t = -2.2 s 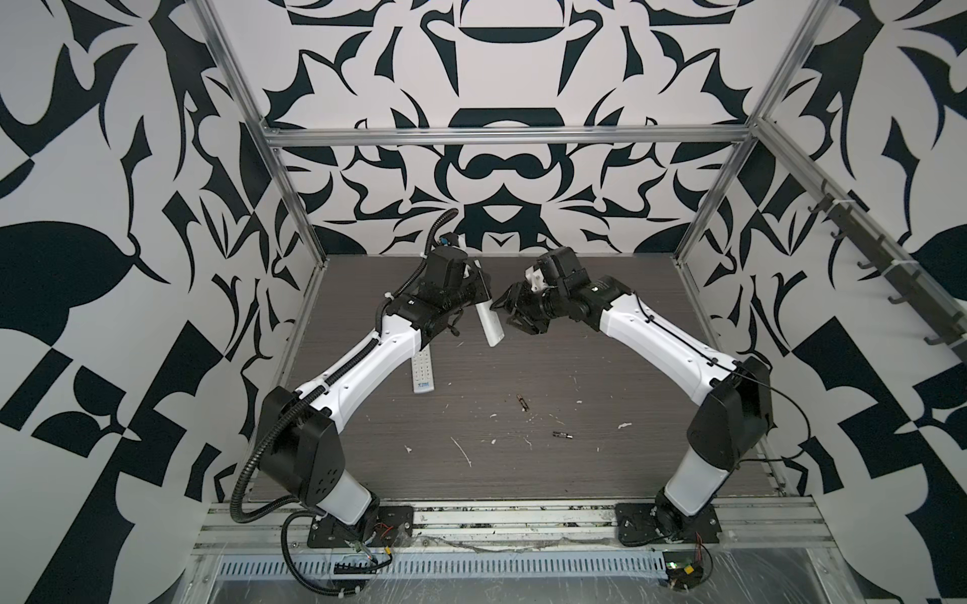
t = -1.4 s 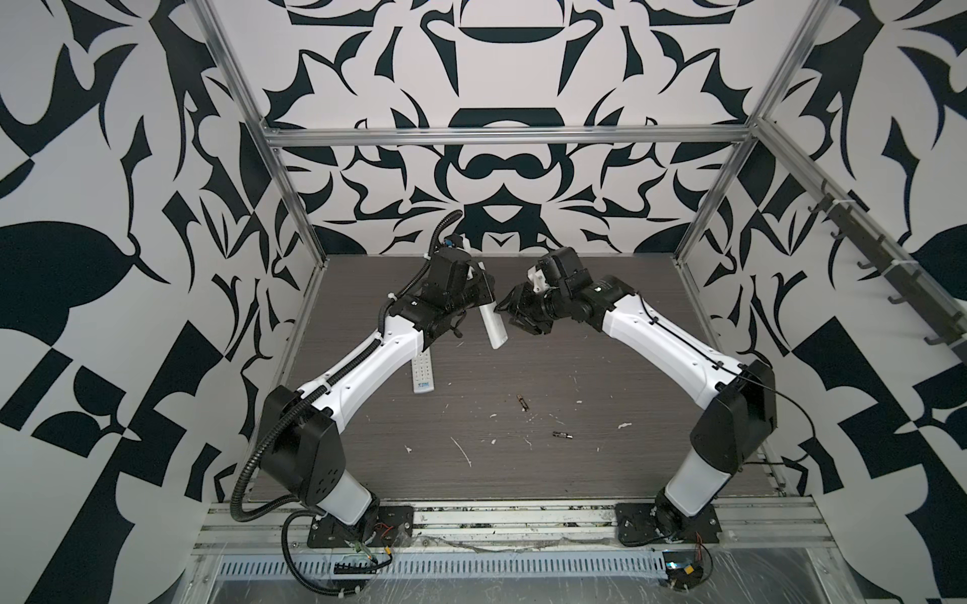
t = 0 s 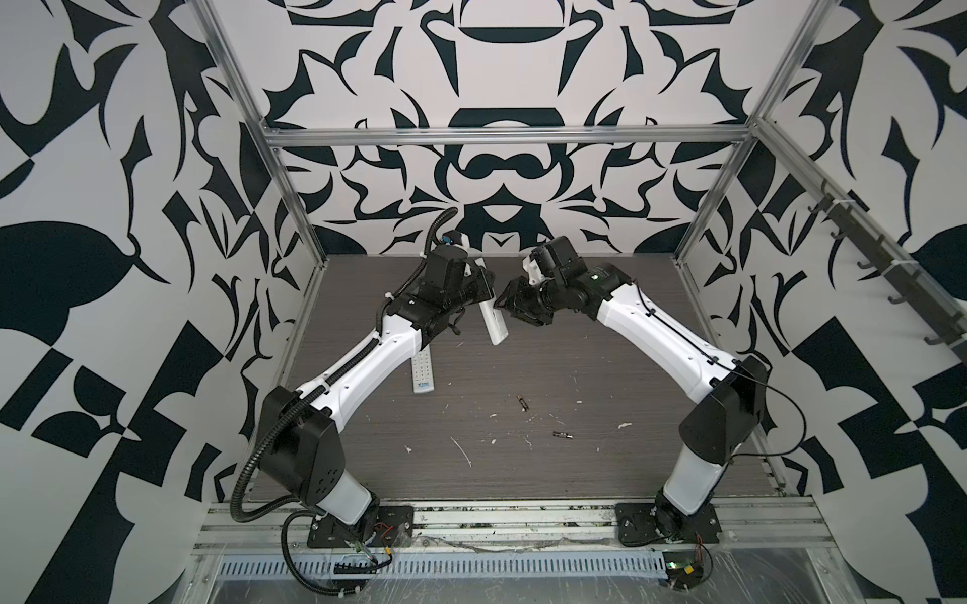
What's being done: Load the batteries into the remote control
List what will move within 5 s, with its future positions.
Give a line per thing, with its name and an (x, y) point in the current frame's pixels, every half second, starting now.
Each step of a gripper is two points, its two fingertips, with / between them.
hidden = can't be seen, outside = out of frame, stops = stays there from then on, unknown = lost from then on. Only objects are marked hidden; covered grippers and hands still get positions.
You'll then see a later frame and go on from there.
robot's right gripper: (495, 306)/(511, 314) (490, 306)/(510, 312) (493, 313)/(520, 309) (493, 322)/(515, 314) stops

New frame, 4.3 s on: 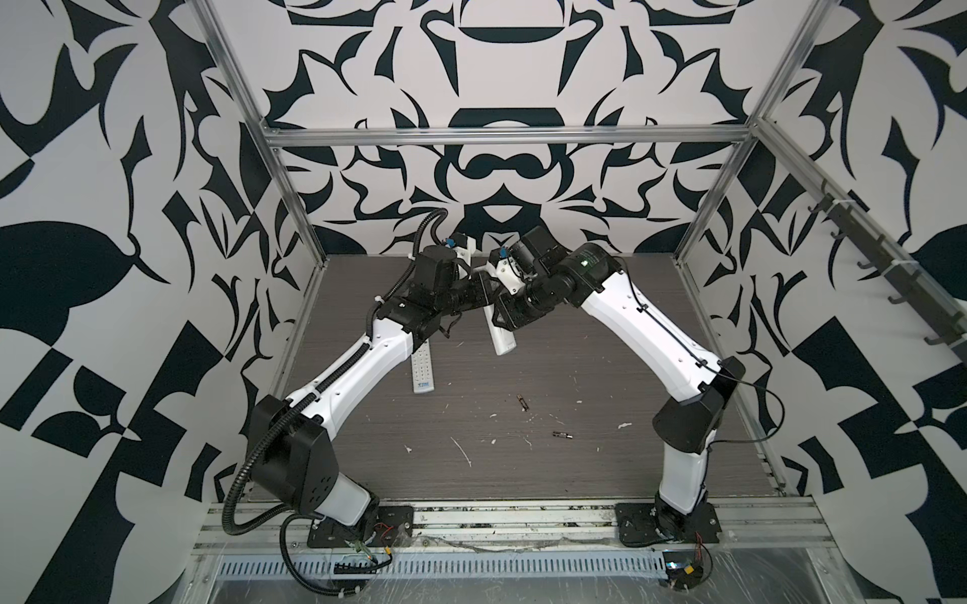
white remote control: (496, 310) (494, 309) (493, 308) (493, 309) (479, 314) (461, 339) (457, 355) (460, 361) (461, 361) (462, 356) (462, 350)
white battery cover: (502, 334) (500, 333) (500, 332) (515, 357) (530, 359) (535, 358) hidden hidden hidden hidden hidden
robot's left gripper: (499, 284)/(505, 282) (498, 283)/(504, 281) (497, 283)/(503, 281) (497, 283)/(503, 282) (486, 286)/(492, 284) (462, 317)/(468, 314) (460, 339)/(465, 336) (463, 340)/(469, 337) (464, 339)/(469, 336) (464, 337)/(469, 334) (464, 325)/(468, 322)
robot's right gripper: (495, 322)/(510, 315) (499, 325)/(513, 319) (500, 324)/(512, 319) (508, 319)/(520, 314) (507, 319)/(524, 313) (536, 378)/(559, 370) (519, 399)/(536, 391) (518, 400)/(530, 395) (520, 400)/(527, 396) (522, 399)/(525, 398) (527, 387)/(530, 385)

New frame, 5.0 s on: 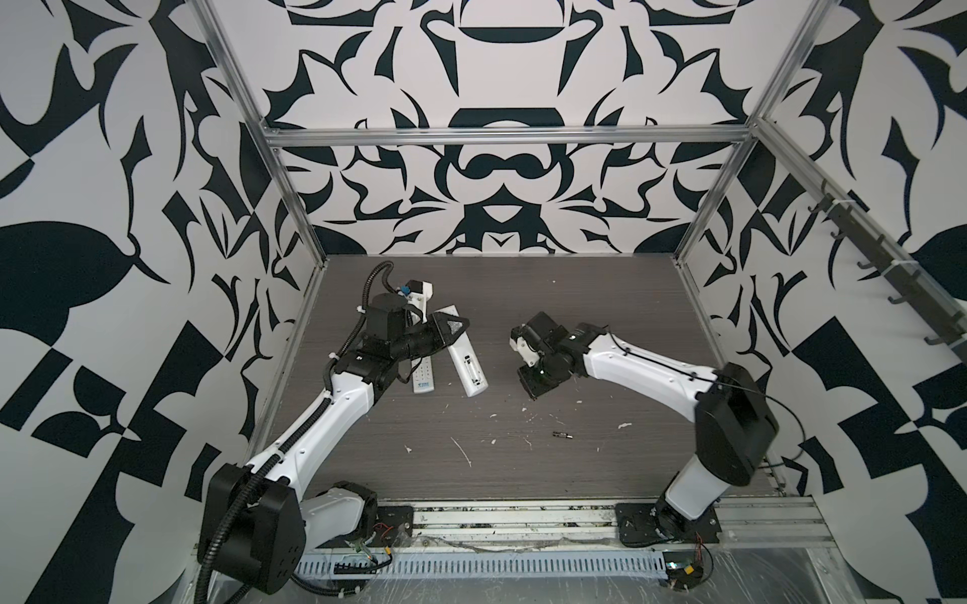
white remote control: (462, 350) (465, 340) (467, 332) (465, 331) (464, 330) (464, 329) (464, 328) (465, 328) (468, 329) (476, 326) (478, 325)
small black battery: (530, 396) (506, 361) (485, 335) (478, 340) (474, 343) (473, 344) (472, 345) (471, 346) (474, 346) stops
robot's left gripper: (464, 325)/(468, 322) (465, 316)/(469, 313) (467, 306)/(470, 302) (466, 304)/(470, 301) (465, 304)/(469, 300) (466, 303)/(469, 300) (467, 302)/(470, 299) (468, 301)/(471, 298) (470, 302)/(473, 299) (483, 301)/(485, 298) (491, 297)/(491, 294)
robot's right gripper: (527, 387)/(530, 386) (513, 330)/(516, 328) (478, 336)/(481, 335) (475, 336)/(477, 334) (471, 339)/(474, 337) (472, 342)/(474, 340) (469, 345)/(475, 342) (468, 350)/(480, 343) (470, 352)/(487, 340) (492, 346)/(503, 327) (493, 344)/(497, 322)

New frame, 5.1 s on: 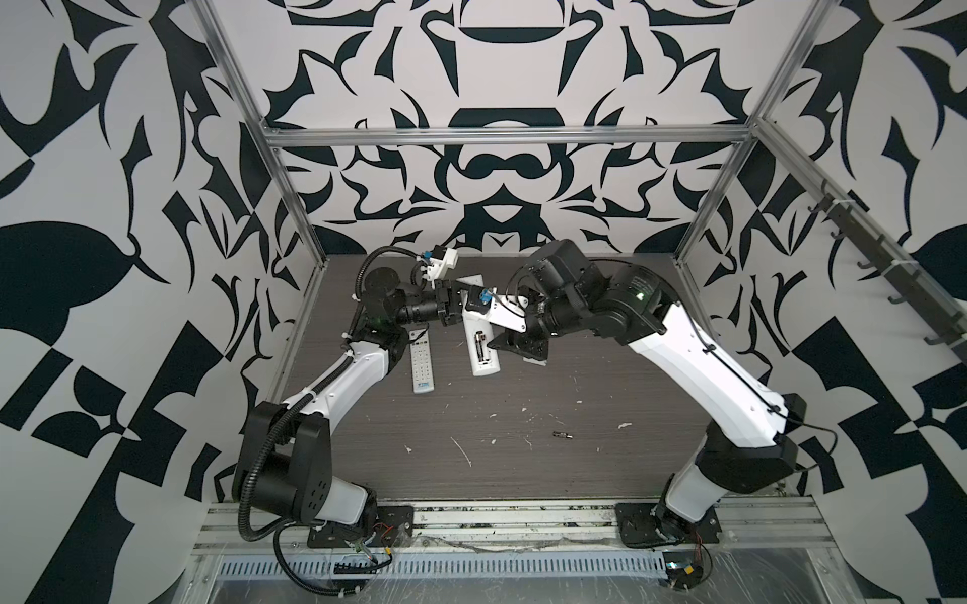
white remote control: (478, 325) (478, 326) (478, 327) (477, 328) (476, 328) (475, 329) (473, 329) (463, 333) (460, 346) (459, 352) (458, 356)
small black battery: (479, 347) (478, 349) (478, 351) (477, 352) (476, 352) (475, 355) hidden (465, 352) (464, 364) (463, 370) (461, 374)
robot's left gripper: (491, 297)/(491, 295) (491, 300)/(491, 297) (491, 301)/(491, 298) (491, 301)/(491, 298) (491, 302)/(491, 299) (491, 304)/(491, 301) (491, 303)/(491, 300) (473, 305)/(475, 302) (465, 323)/(468, 319) stops
robot's right gripper: (489, 347)/(491, 325) (483, 352)/(483, 335) (482, 350)/(481, 337) (478, 348)/(478, 336) (477, 349)/(476, 339) (476, 349)/(475, 342) (476, 353)/(476, 349) (481, 347)/(488, 317) (552, 412)/(577, 392) (548, 433)/(575, 417) (547, 440)/(571, 424)

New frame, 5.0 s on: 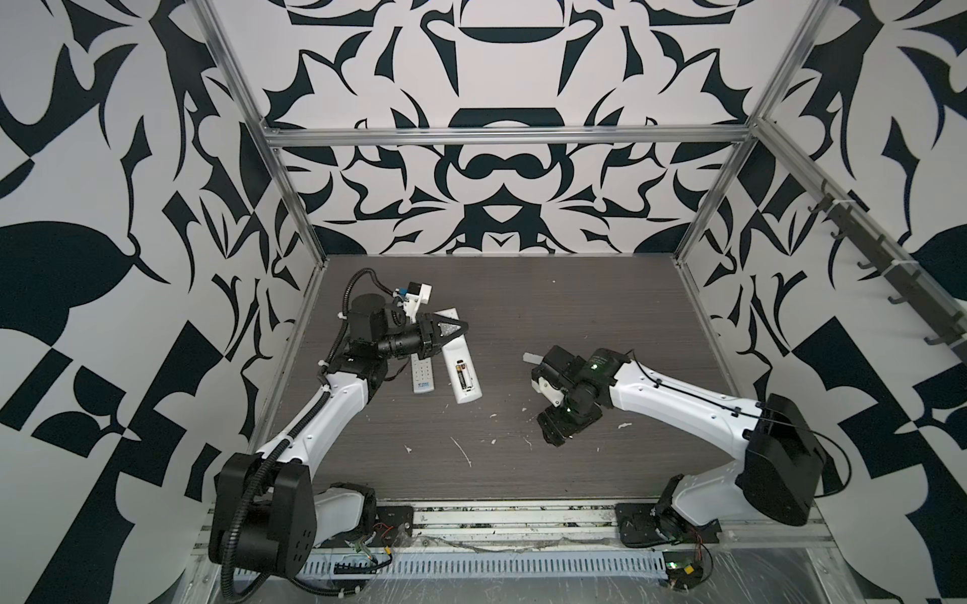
small black battery: hidden hidden hidden (562, 435) (548, 420) (544, 417) (545, 420) (548, 424) (532, 409) (500, 371) (473, 371)
robot's right gripper: (547, 440)/(572, 424) (549, 444)/(572, 426) (552, 443)/(571, 429) (559, 438)/(568, 432) (545, 421)/(548, 420) (544, 416)/(549, 414) (546, 420)/(553, 417) (550, 423)/(553, 422) (535, 401)/(538, 399) (502, 365)/(505, 363) (476, 382)/(479, 381)

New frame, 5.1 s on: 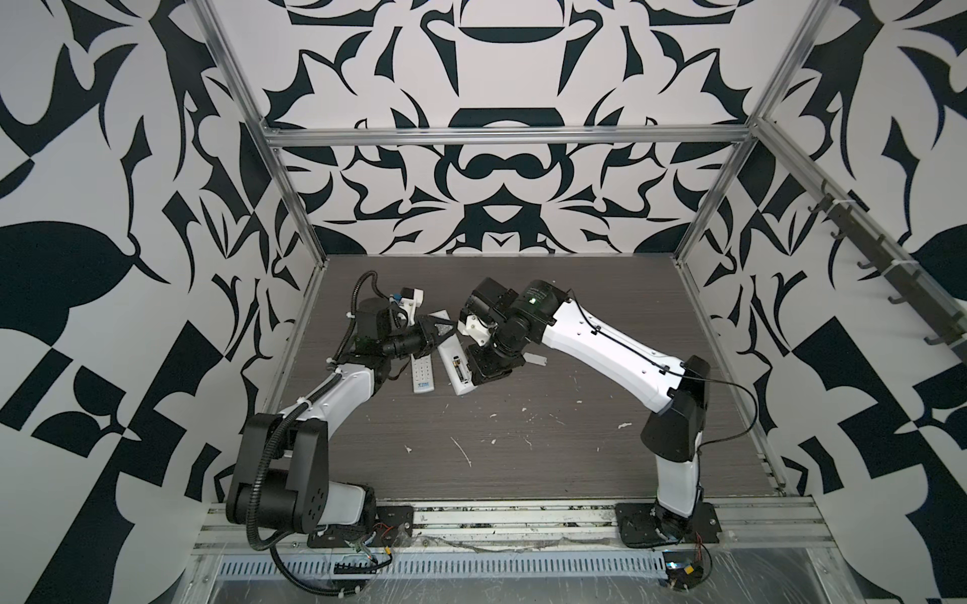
robot's right gripper: (475, 382)/(478, 381) (472, 387)/(475, 386) (468, 387)/(471, 386) (468, 384)/(471, 383) (463, 376)/(475, 373) (466, 368)/(483, 361) (488, 388)/(497, 370) (474, 383)/(475, 368) stops

